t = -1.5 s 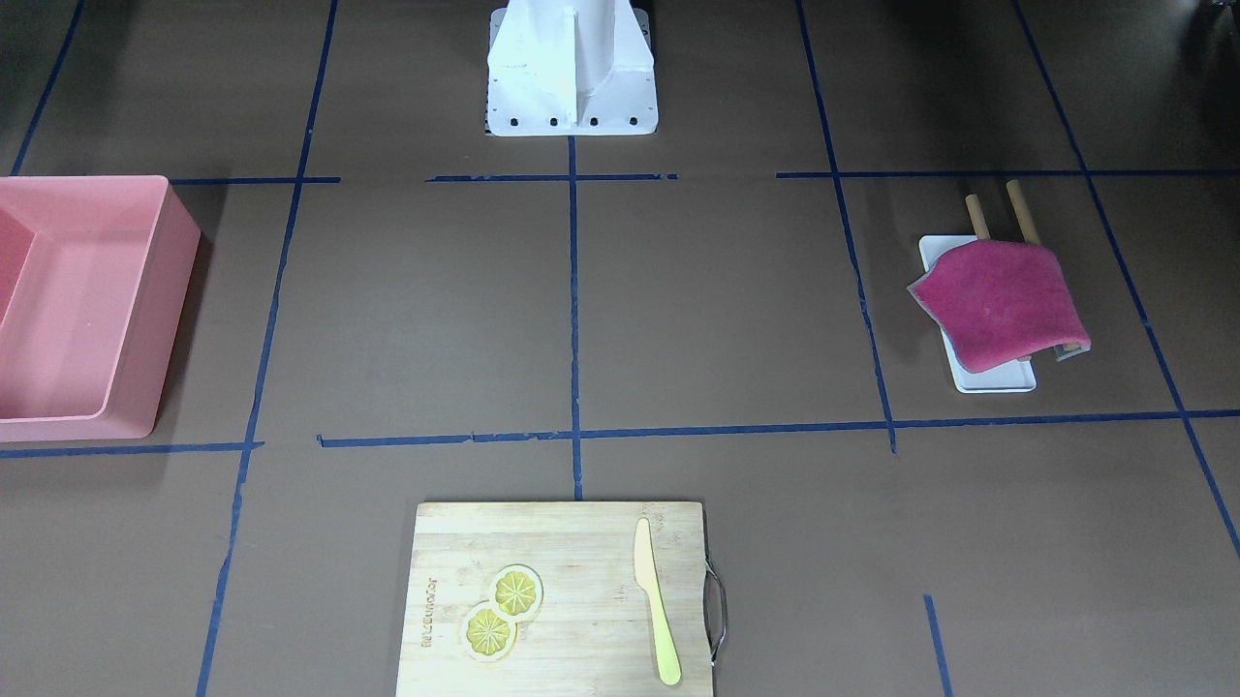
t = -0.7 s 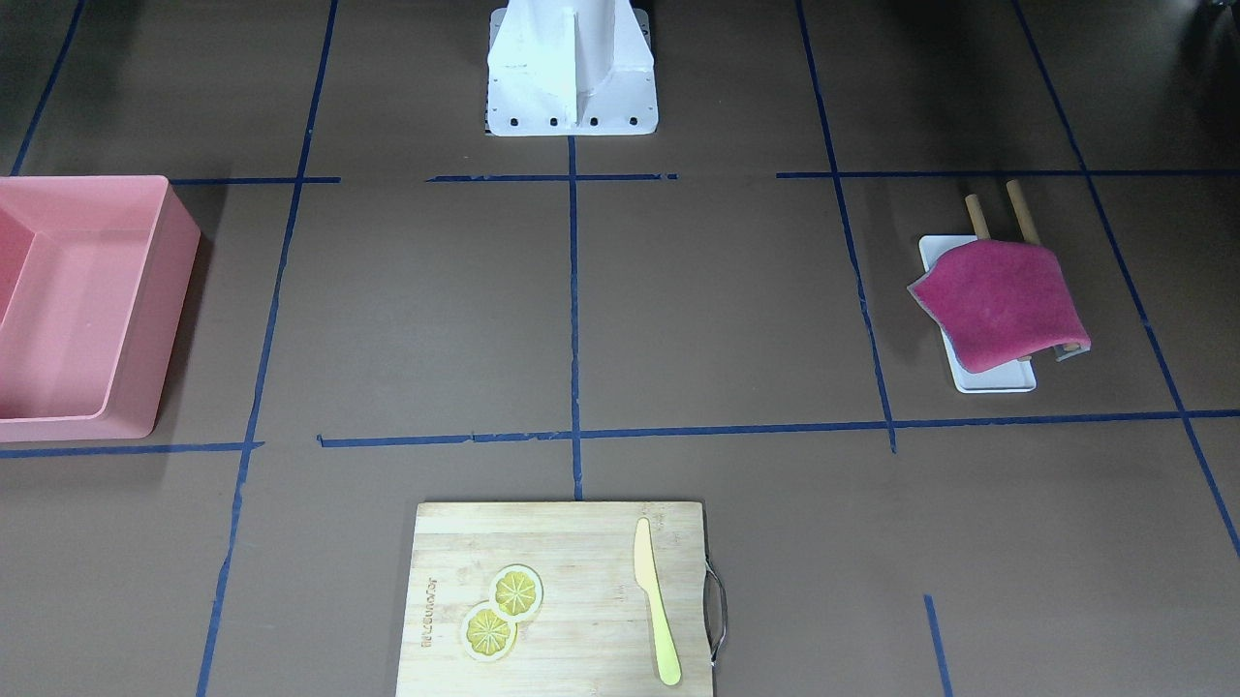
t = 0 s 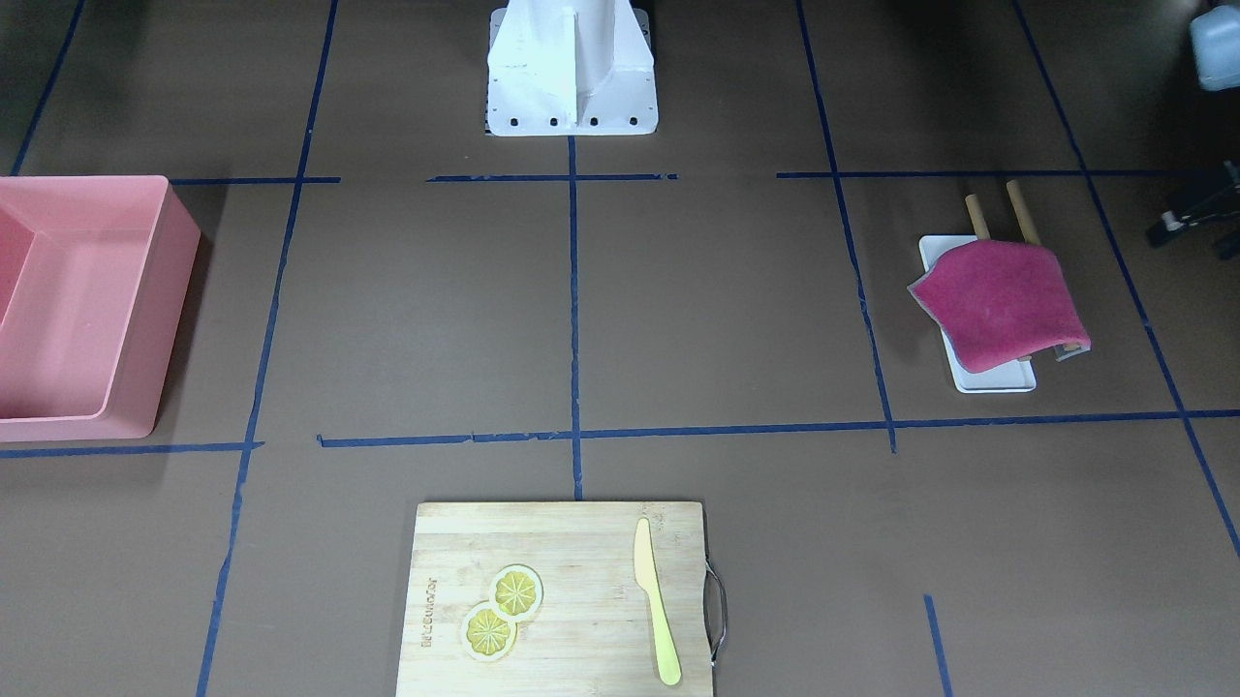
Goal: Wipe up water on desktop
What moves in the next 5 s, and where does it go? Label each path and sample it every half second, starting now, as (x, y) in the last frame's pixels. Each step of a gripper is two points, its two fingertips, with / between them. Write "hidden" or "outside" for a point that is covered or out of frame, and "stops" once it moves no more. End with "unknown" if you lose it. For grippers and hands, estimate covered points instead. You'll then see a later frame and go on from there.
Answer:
pink cloth: (1000, 302) (1000, 302) (1000, 302) (1000, 302) (1000, 300) (1015, 297) (1004, 303) (979, 314) (934, 322) (852, 321) (746, 309)
robot's left gripper: (1221, 252)/(1158, 240) (1123, 287)/(1069, 278) (1094, 300)/(1045, 293) (1075, 301)/(1048, 296) (1061, 294)/(1059, 294) (1075, 286)/(1074, 286) (1112, 273)/(1111, 272) (1072, 280)/(1071, 280) (974, 300)/(973, 300) (879, 302)/(878, 303) (771, 288)/(769, 289)
robot's right gripper: outside outside outside outside outside outside outside outside (140, 330)/(47, 376) (459, 277)/(377, 326) (565, 224)/(493, 276)

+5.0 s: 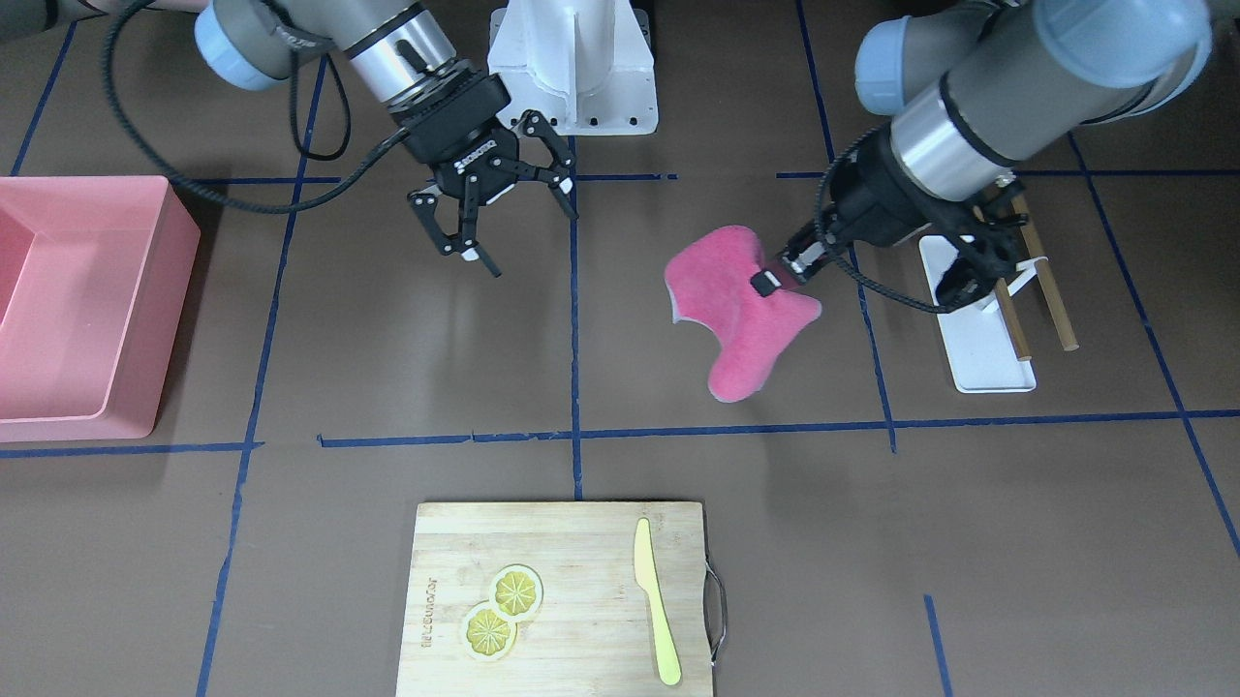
pink cloth: (738, 308) (675, 296) (614, 284) (608, 274) (604, 265) (616, 265) (593, 262) (569, 259) (524, 243) (479, 227) (447, 239)
robot's left gripper: (763, 286)/(761, 287) (661, 274)/(660, 276) (626, 259)/(624, 261) (610, 245)/(609, 247) (607, 237)/(606, 238) (608, 237)/(607, 238) (619, 229)/(604, 243) (718, 226)/(670, 265) (849, 220)/(789, 246) (976, 208)/(905, 225) (1095, 195)/(1019, 207)
robot's right gripper: (570, 221)/(498, 274) (612, 192)/(548, 243) (624, 183)/(563, 231) (623, 184)/(562, 233) (621, 191)/(568, 233) (604, 212)/(598, 217) (601, 212)/(600, 214) (584, 208)/(582, 209) (514, 198)/(512, 199) (472, 179)/(470, 179) (455, 193)/(454, 193)

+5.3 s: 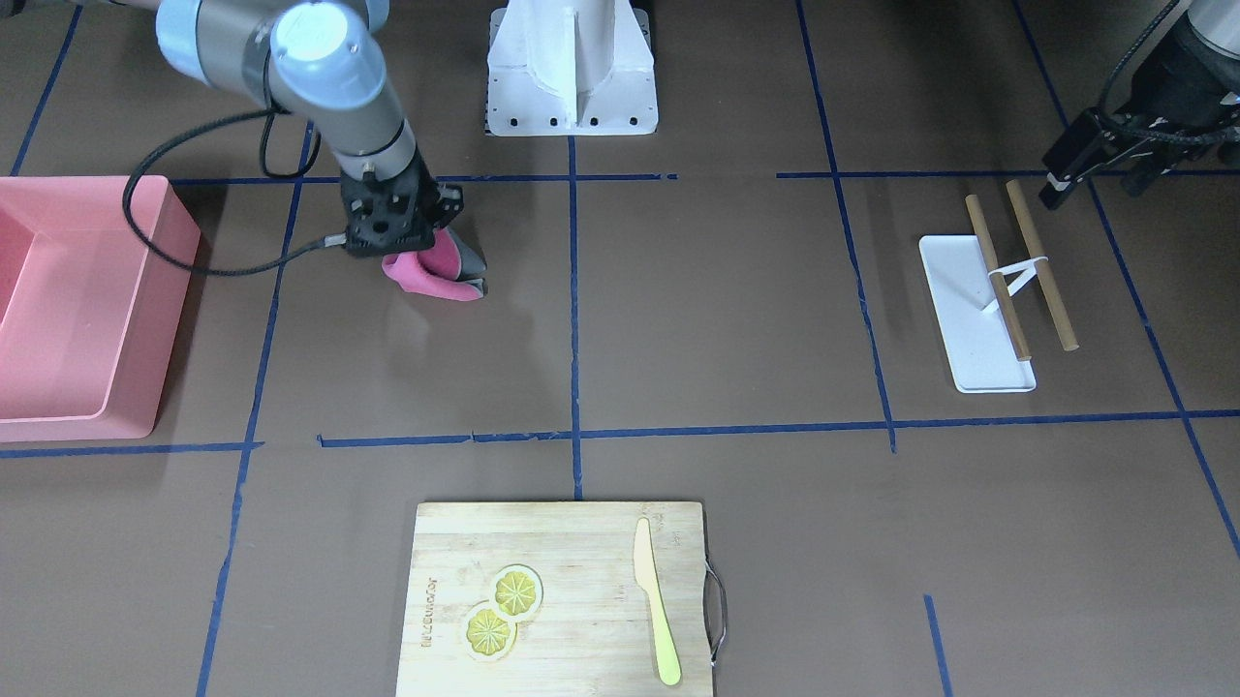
pink cloth: (436, 265) (377, 333) (345, 358) (333, 364) (387, 313) (442, 263) (408, 305) (342, 373) (222, 327) (134, 303) (110, 322)
robot's left gripper: (1125, 190)/(1049, 203) (1129, 188)/(1053, 201) (1137, 188)/(1062, 202) (1223, 197)/(1140, 204) outside outside stops
robot's right gripper: (429, 240)/(428, 240) (349, 348)/(347, 348) (274, 392)/(272, 392) (331, 355)/(329, 355) (416, 285)/(414, 285) (465, 239)/(464, 239) (425, 286)/(424, 286) (349, 349)/(347, 349) (279, 333)/(277, 333) (37, 235)/(34, 235) outside

